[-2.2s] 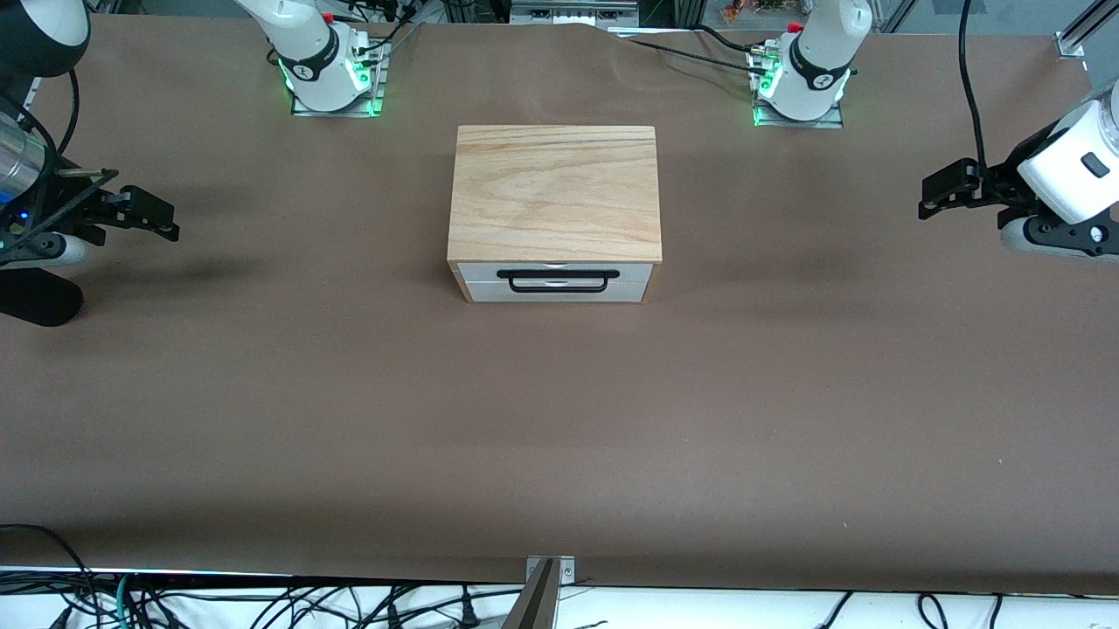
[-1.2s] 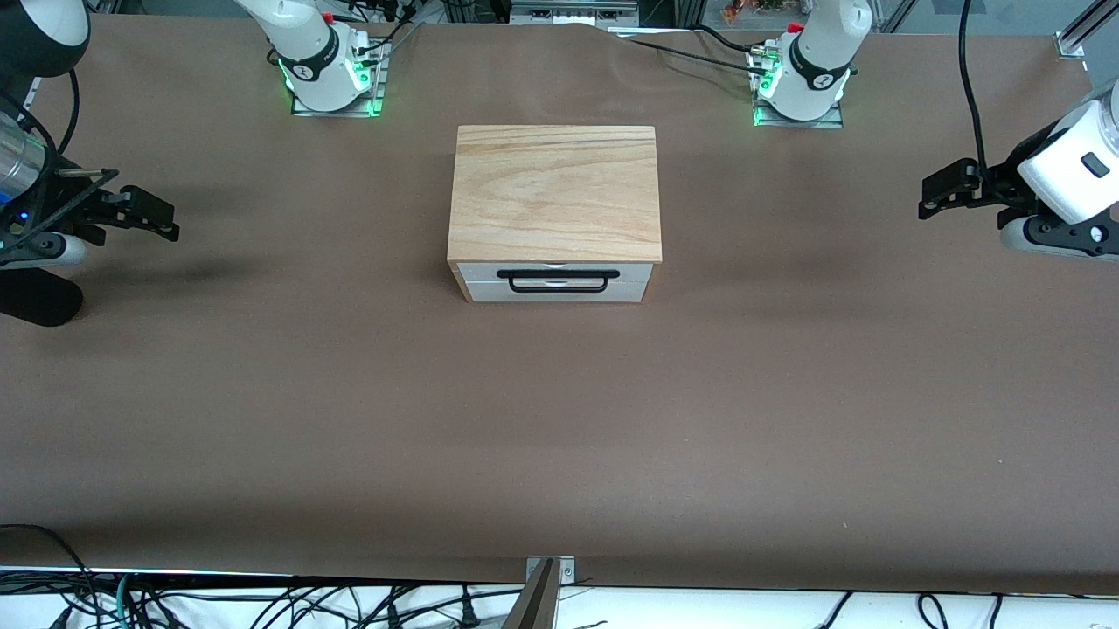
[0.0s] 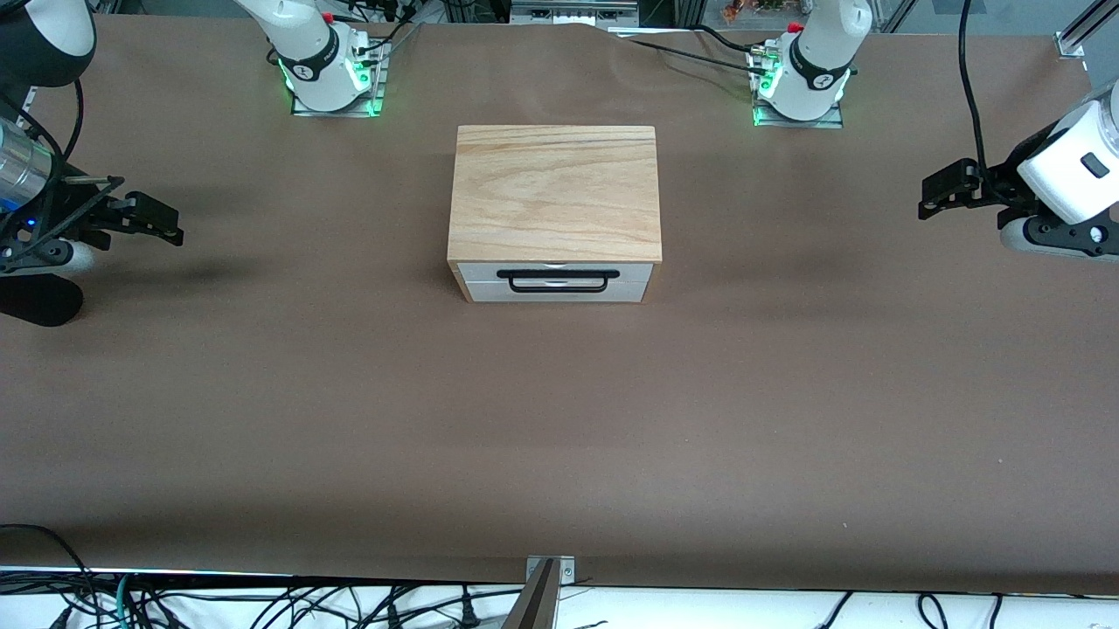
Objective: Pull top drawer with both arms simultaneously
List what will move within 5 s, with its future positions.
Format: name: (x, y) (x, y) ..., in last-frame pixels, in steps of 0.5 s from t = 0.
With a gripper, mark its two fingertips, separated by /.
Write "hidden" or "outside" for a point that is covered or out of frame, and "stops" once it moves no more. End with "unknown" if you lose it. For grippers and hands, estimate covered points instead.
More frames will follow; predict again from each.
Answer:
robot's left gripper: (923, 211)/(996, 220) (924, 211)/(996, 220) (914, 215)/(984, 225) (848, 257)/(904, 269) (747, 307)/(782, 319) (676, 316)/(691, 336) (643, 302)/(649, 322) (609, 279)/(615, 300) (599, 276)/(602, 289) stops
robot's right gripper: (111, 244)/(177, 240) (120, 245)/(186, 240) (169, 255)/(226, 247) (260, 268)/(298, 255) (356, 285)/(382, 271) (452, 306)/(469, 291) (482, 301)/(485, 289) (493, 294)/(493, 282) (512, 291)/(511, 281) stops

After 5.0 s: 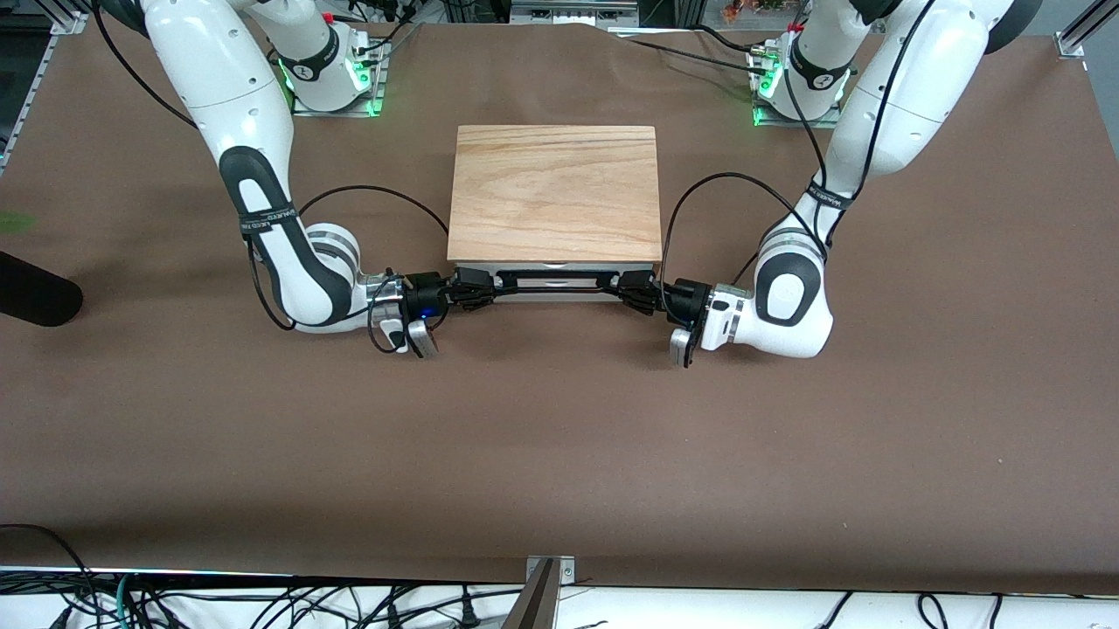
white-fronted wooden drawer with black handle: (556, 215) (556, 217) (556, 233) (556, 263) (555, 284) (553, 296) (553, 304) stops
robot's left gripper: (597, 280)/(598, 284) (597, 282)/(598, 286) (598, 300)/(599, 304) (599, 333)/(601, 337) (599, 358)/(600, 362) (596, 373)/(598, 376) (602, 382)/(606, 389) (606, 378)/(614, 394) (609, 381)/(618, 399) (667, 362)/(685, 389) (764, 346)/(799, 383)
robot's right gripper: (518, 285)/(518, 281) (518, 287)/(518, 283) (519, 307)/(518, 304) (519, 341)/(518, 337) (516, 364)/(516, 361) (514, 376)/(513, 373) (511, 379)/(511, 375) (502, 387)/(499, 372) (464, 394)/(471, 372) (363, 404)/(388, 376) (221, 363)/(267, 334)

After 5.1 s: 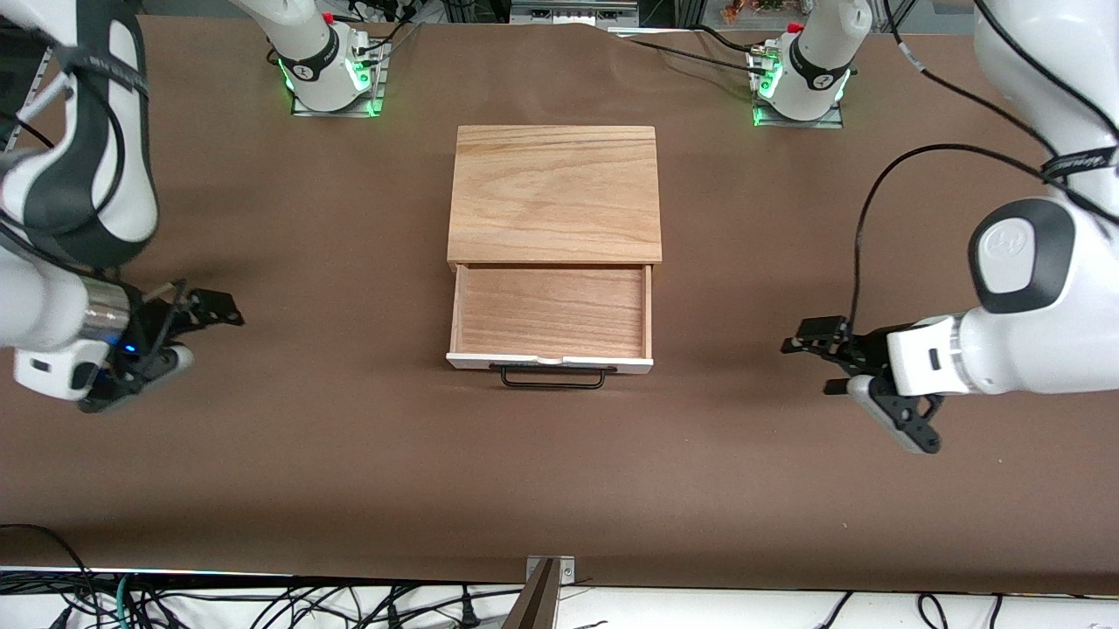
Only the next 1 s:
robot's left gripper: (782, 346)/(821, 384) (880, 335)/(939, 377) (949, 309)/(1022, 342)
robot's right gripper: (189, 350)/(240, 321) (124, 280)/(186, 262) (142, 232)/(204, 226)

